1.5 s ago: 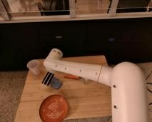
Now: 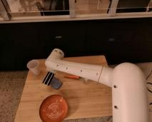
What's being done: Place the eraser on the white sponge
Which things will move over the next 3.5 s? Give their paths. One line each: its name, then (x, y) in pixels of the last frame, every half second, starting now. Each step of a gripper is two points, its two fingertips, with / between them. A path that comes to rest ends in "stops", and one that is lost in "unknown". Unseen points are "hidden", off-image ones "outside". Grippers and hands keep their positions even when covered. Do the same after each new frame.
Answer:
black and white striped eraser: (48, 79) (50, 79) (53, 78) (54, 78) stops
robot's right gripper: (56, 76)/(48, 73) (52, 75)/(51, 75) (51, 76)/(50, 76) (52, 75)/(51, 76) (56, 74)/(50, 77) (55, 74)/(50, 77) (56, 73)/(49, 77) (57, 72)/(47, 78)

